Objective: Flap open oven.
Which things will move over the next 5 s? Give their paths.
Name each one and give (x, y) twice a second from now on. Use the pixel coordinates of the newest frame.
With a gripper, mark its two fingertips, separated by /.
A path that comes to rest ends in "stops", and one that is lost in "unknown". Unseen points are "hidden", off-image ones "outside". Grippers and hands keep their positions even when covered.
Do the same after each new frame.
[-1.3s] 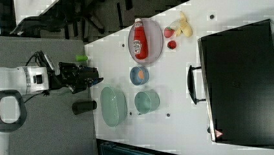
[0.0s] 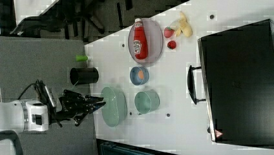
oven door with black handle: (203, 84) (203, 84) (203, 84) (203, 84) (203, 84) (203, 84) (201, 84) (198, 84) (195, 83) stops
black robot gripper: (104, 98)/(106, 103) (132, 96)/(134, 99) (161, 93)/(162, 96) (190, 90)/(189, 92) (197, 88)/(196, 90) (203, 87)/(201, 89) (203, 85)/(201, 87) (195, 85)/(194, 87) (187, 85)/(186, 86) (176, 82)/(176, 84) (164, 78)/(165, 80)

